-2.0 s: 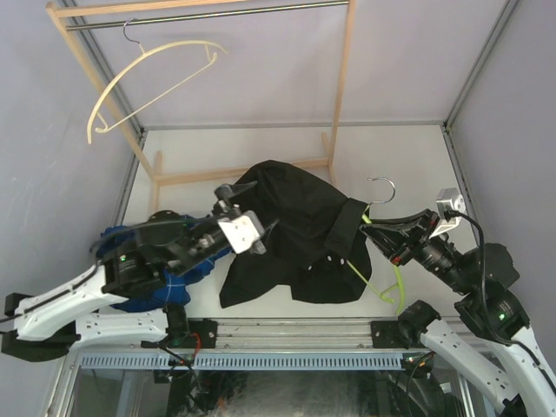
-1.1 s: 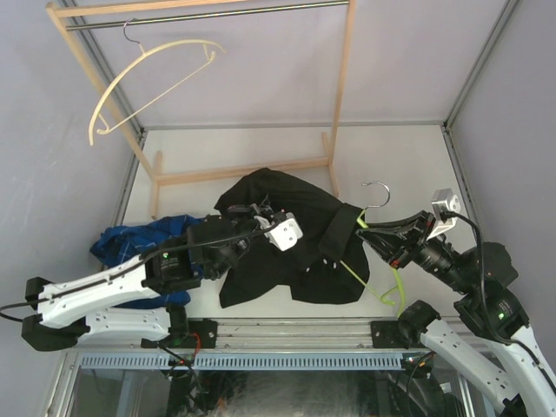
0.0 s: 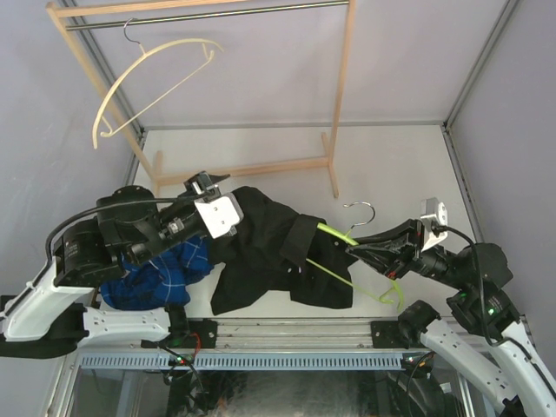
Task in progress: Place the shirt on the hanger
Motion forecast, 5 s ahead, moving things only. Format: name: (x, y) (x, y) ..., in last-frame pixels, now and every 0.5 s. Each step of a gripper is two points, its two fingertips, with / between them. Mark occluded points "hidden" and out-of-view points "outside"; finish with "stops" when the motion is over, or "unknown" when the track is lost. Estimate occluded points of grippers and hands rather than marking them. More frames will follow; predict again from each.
black shirt: (275, 251) (279, 236) (284, 230) (283, 231) (281, 232) (279, 226) (277, 229) (279, 232) (279, 244) (277, 258) (277, 259)
green plastic hanger: (328, 248) (335, 227) (335, 215) (328, 213) (325, 214) (320, 206) (316, 210) (324, 217) (325, 232) (319, 252) (317, 257)
robot's left gripper: (230, 176)/(244, 203) (192, 154)/(226, 186) (277, 162)/(306, 195) (307, 175)/(327, 203) (309, 178)/(309, 178) (316, 183)/(316, 183) (326, 203)/(328, 208) (281, 182)/(300, 224) (241, 175)/(264, 220) (287, 218)/(290, 261) (292, 229)/(293, 258)
robot's right gripper: (347, 244)/(347, 241) (350, 224)/(351, 222) (344, 204)/(345, 203) (341, 204)/(342, 204) (336, 210)/(338, 209) (330, 203)/(331, 202) (324, 208)/(325, 206) (341, 211)/(342, 210) (338, 232)/(339, 230) (335, 247)/(335, 245) (333, 256)/(333, 254)

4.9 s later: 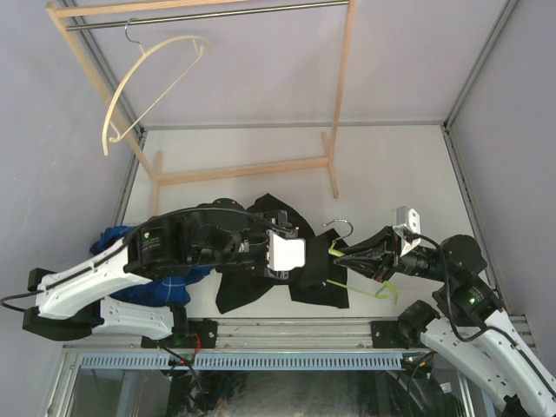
black shirt: (277, 259) (275, 259) (266, 261) (250, 260) (238, 251) (232, 242) (231, 242) (232, 242) (234, 243) (236, 243) (248, 239)
green plastic hanger: (318, 256) (310, 260) (292, 257) (248, 231) (237, 198) (234, 178) (232, 176) (234, 175) (239, 178) (241, 178) (243, 191)
robot's left gripper: (291, 227)/(292, 258) (302, 252)/(301, 264) (289, 249)/(289, 253) (230, 226)/(231, 230) (214, 198)/(216, 201) (212, 177)/(215, 180) (211, 175)/(214, 178) (214, 175)/(217, 178) (219, 176)/(222, 179) (219, 177)/(222, 179) (218, 192)/(221, 195)
robot's right gripper: (334, 255)/(334, 253) (327, 262)/(327, 259) (333, 260)/(336, 245) (358, 244)/(369, 231) (324, 250)/(329, 243) (284, 250)/(293, 242) (279, 245)/(285, 237) (275, 244)/(281, 237) (268, 247)/(275, 241) (272, 241)/(273, 240) (333, 187)/(333, 186)

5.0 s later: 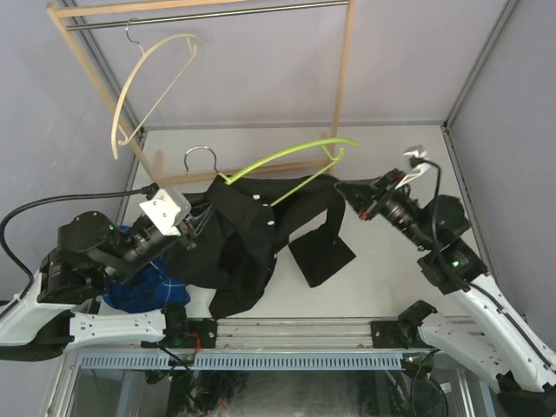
black shirt: (249, 239) (280, 227) (274, 249) (272, 257) (275, 258) (276, 258) (275, 258) (273, 257) (280, 252) (290, 237) (297, 229)
green plastic hanger: (243, 192) (267, 183) (259, 188) (259, 190) (263, 193) (265, 193) (263, 193) (257, 192) (256, 198) (264, 187) (268, 183)
robot's left gripper: (221, 192)/(223, 195) (249, 168)/(252, 171) (237, 183)/(240, 185) (240, 186)/(243, 188) (245, 187)/(247, 190) (246, 188)/(249, 191) (244, 187)/(247, 190) (238, 188)/(241, 190) (239, 195)/(241, 198) (246, 180)/(248, 183) (242, 177)/(244, 181)
robot's right gripper: (338, 182)/(338, 181) (381, 122)/(382, 121) (360, 205)/(371, 201) (335, 248)/(342, 244) (294, 246)/(303, 244) (285, 247)/(289, 247) (287, 254)/(289, 254) (298, 247)/(298, 247) (350, 202)/(350, 202) (374, 168)/(375, 168) (379, 156)/(380, 156)

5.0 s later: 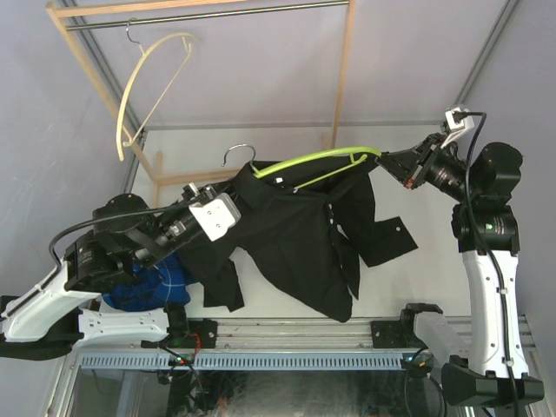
black shirt: (297, 228) (301, 228) (301, 229) (303, 228) (301, 231) (299, 237) (305, 234) (302, 212) (297, 180) (270, 194) (267, 204)
green plastic hanger: (268, 183) (271, 185) (273, 189) (273, 185) (275, 183) (280, 185) (285, 184) (281, 157) (283, 126) (254, 154) (245, 167)
robot's left gripper: (242, 178)/(244, 181) (245, 178)/(247, 181) (248, 182)/(250, 185) (246, 176)/(248, 180) (249, 171)/(251, 174) (256, 175)/(257, 178) (260, 176)/(262, 178) (253, 152)/(255, 154) (250, 107)/(252, 109) (222, 149)/(224, 150) (224, 161)/(225, 163)
robot's right gripper: (379, 156)/(380, 156) (385, 155)/(385, 155) (383, 156)/(383, 156) (387, 157)/(388, 157) (373, 167)/(374, 167) (342, 179)/(343, 179) (314, 184)/(315, 184) (310, 201)/(311, 200) (312, 171)/(313, 169) (354, 199)/(377, 187) (327, 213)/(346, 204)

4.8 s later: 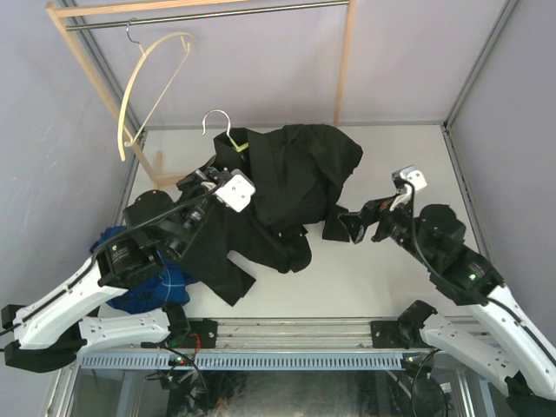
black shirt: (266, 202) (268, 206) (271, 210) (277, 221) (279, 237) (283, 253) stops
green plastic hanger: (247, 163) (244, 170) (241, 178) (240, 192) (257, 211) (274, 230) stops
robot's left gripper: (219, 157)/(220, 158) (224, 162)/(226, 163) (213, 169)/(214, 171) (214, 182)/(216, 184) (233, 199)/(234, 201) (258, 211)/(258, 213) stops
robot's right gripper: (339, 215)/(366, 203) (330, 201)/(343, 197) (394, 175)/(395, 175) (412, 164)/(413, 164) (404, 180)/(422, 174) (345, 203)/(353, 185) (298, 197)/(320, 173) (302, 181)/(324, 169) (311, 176)/(334, 167) (302, 179)/(326, 168) (317, 191)/(337, 175)

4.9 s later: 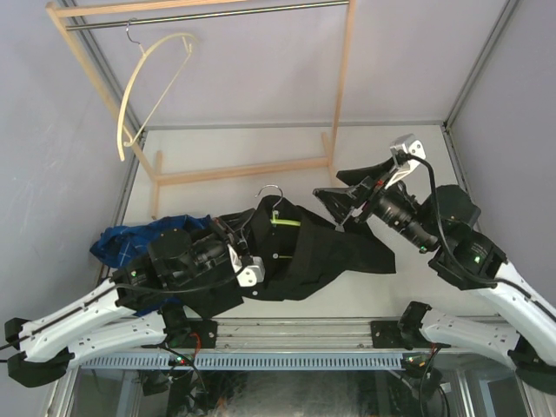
black shirt: (283, 255) (284, 257) (285, 258) (286, 258) (291, 246) (312, 218) (333, 206) (339, 211) (347, 229) (350, 242) (347, 241)
green plastic hanger: (275, 233) (278, 238) (280, 240) (281, 240) (297, 221) (332, 185) (352, 168) (361, 174) (369, 199) (375, 215) (376, 210)
robot's left gripper: (256, 212)/(256, 213) (264, 216)/(264, 218) (267, 217)/(267, 219) (267, 216)/(267, 218) (250, 197)/(263, 221) (203, 189)/(235, 218) (209, 183)/(245, 203) (229, 186)/(263, 205) (236, 198)/(260, 228) (247, 218)/(247, 218) (227, 201)/(234, 207)
robot's right gripper: (315, 189)/(337, 173) (292, 209)/(297, 193) (284, 209)/(285, 201) (281, 210)/(281, 208) (294, 196)/(294, 195) (342, 153)/(342, 152) (361, 130)/(361, 129) (365, 132)/(366, 131) (373, 180)/(373, 179) (378, 192)/(379, 191) (378, 184)/(379, 182)

